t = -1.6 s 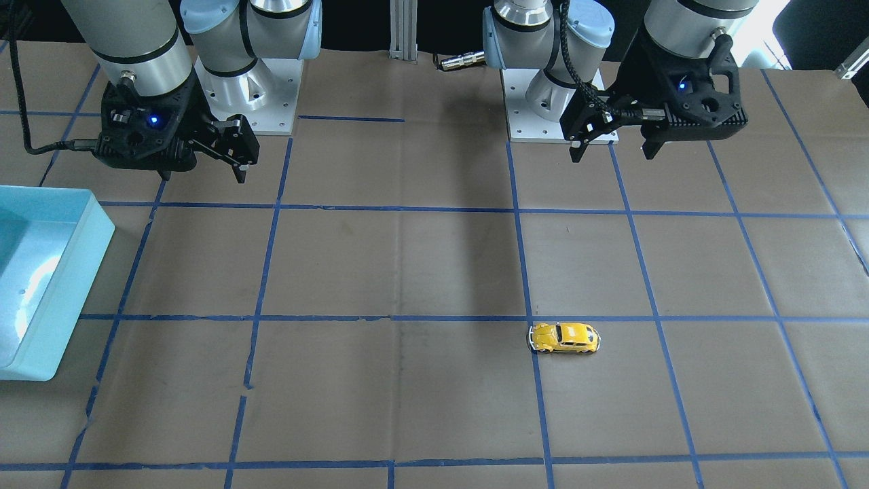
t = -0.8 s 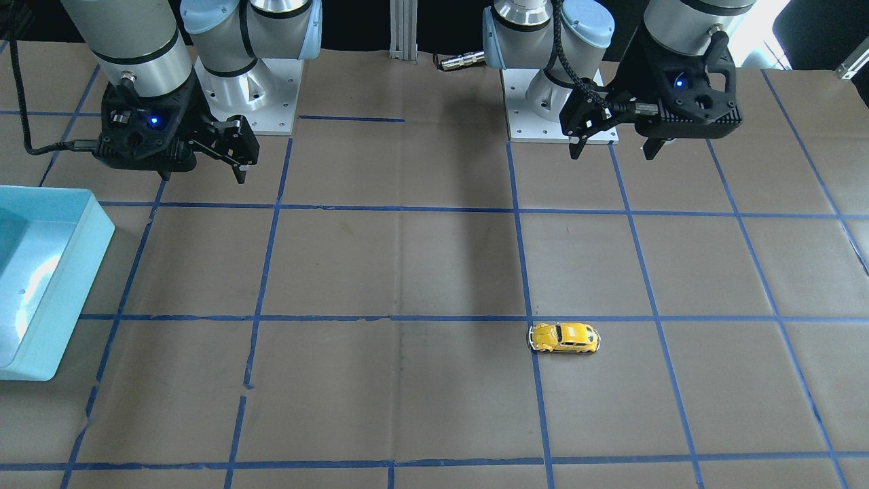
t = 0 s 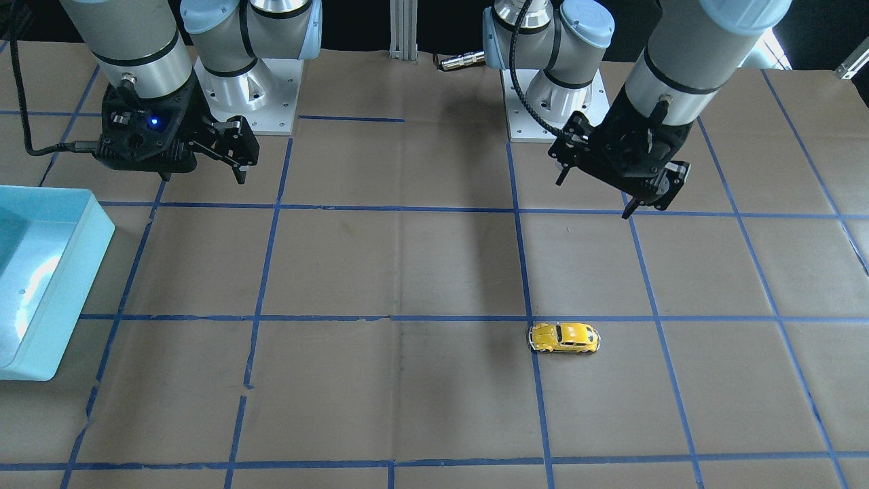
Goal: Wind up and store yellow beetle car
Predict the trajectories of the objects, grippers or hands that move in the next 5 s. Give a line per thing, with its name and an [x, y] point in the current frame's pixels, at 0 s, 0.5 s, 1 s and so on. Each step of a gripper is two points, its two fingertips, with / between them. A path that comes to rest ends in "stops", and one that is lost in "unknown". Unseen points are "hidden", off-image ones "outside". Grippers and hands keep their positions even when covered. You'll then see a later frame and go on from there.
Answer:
robot's left gripper: [622, 211]/[563, 181] [618, 293]/[579, 244] [608, 343]/[590, 289] [593, 361]/[579, 310] [583, 362]/[572, 313] [578, 360]/[570, 314] [574, 357]/[567, 321] [574, 350]/[570, 326] [572, 348]/[567, 324] [564, 343]/[560, 319] [569, 340]/[565, 317]
robot's right gripper: [241, 179]/[173, 177] [240, 180]/[173, 177] [240, 180]/[172, 177] [240, 180]/[172, 177] [240, 180]/[172, 177] [239, 177]/[170, 175] [235, 177]/[165, 174] [228, 182]/[156, 180] stops

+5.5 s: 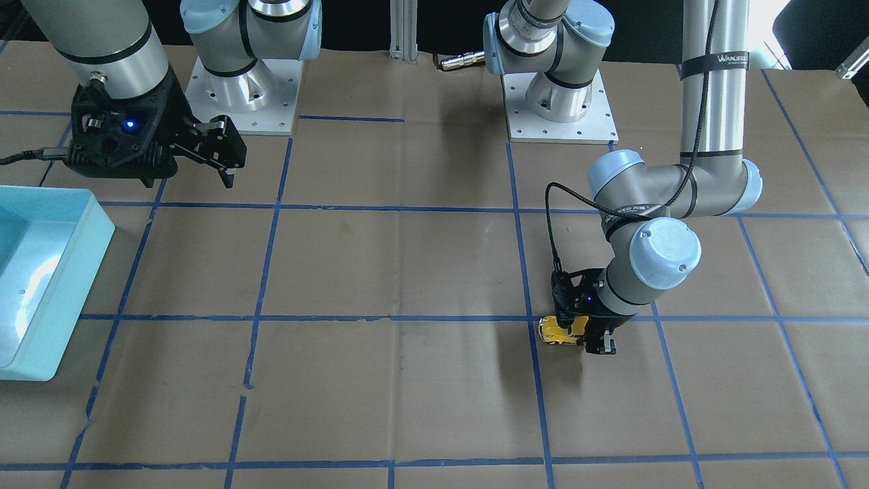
yellow beetle toy car: [573, 329] [589, 330] [620, 330] [644, 329] [659, 329] [628, 329] [575, 329] [412, 332] [250, 335] [143, 339] [109, 341]
robot's left gripper: [580, 341]/[576, 318] [603, 342]/[599, 319] [628, 342]/[623, 319] [651, 341]/[645, 318] [668, 341]/[662, 318] [677, 347]/[667, 312] [700, 356]/[680, 309] [677, 345]/[638, 299] [601, 307]/[550, 271] [594, 227]/[534, 207] [624, 207]/[560, 207]

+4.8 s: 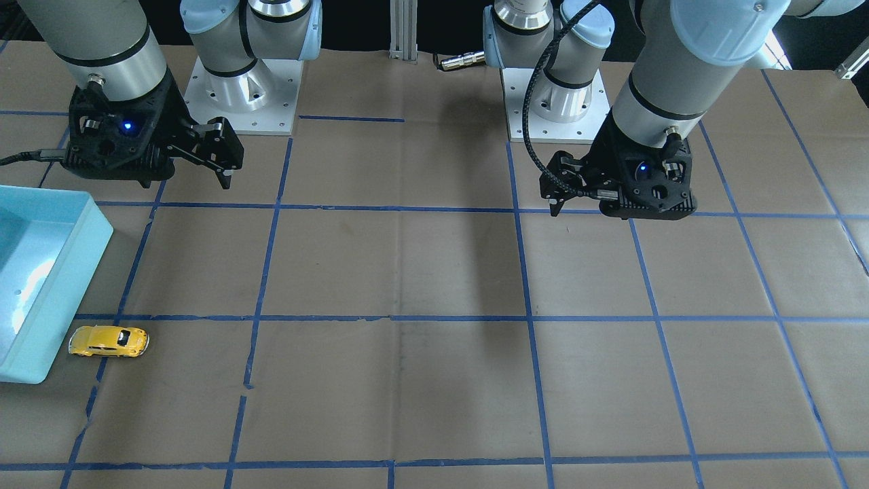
robot's left gripper: [616, 215]/[553, 210] [625, 191]/[561, 192] [628, 182]/[564, 183] [633, 180]/[569, 182] stops
robot's right gripper: [226, 184]/[153, 183] [229, 189]/[157, 188] [215, 198]/[146, 194] [150, 234]/[91, 210] [104, 290]/[81, 237] [80, 314]/[78, 255] [62, 329]/[67, 269] [72, 361]/[79, 304] [81, 379]/[89, 325] [102, 376]/[109, 324] [108, 379]/[116, 332]

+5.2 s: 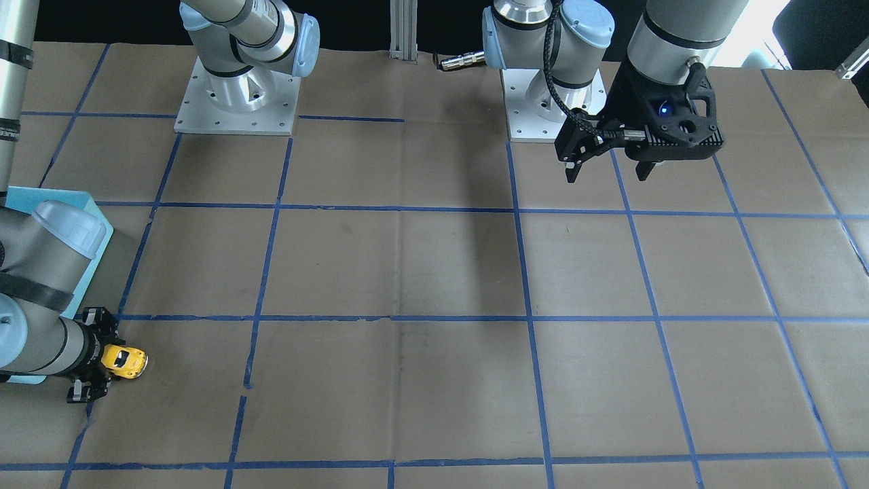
yellow beetle toy car: [109, 360] [97, 356] [86, 352] [77, 336] [73, 315] hidden hidden hidden hidden [5, 274] [5, 279]
robot's right gripper: [114, 378]/[120, 344] [120, 382]/[126, 351] [103, 380]/[102, 348] [97, 341]/[83, 313] [75, 306]/[47, 288] [15, 292]/outside outside outside [15, 277]/outside [27, 273]/outside [23, 276]/outside

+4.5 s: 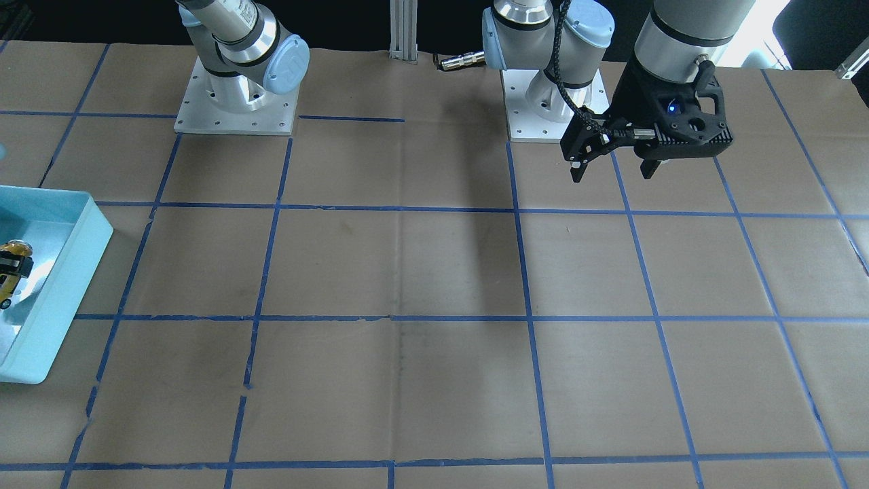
robot's right gripper: [27, 273]/outside [23, 276]/outside [19, 282]/outside [21, 286]/outside outside outside [2, 241]/outside [102, 223]/[52, 182] [215, 200]/[162, 167] [266, 194]/[206, 175] [268, 190]/[203, 180]

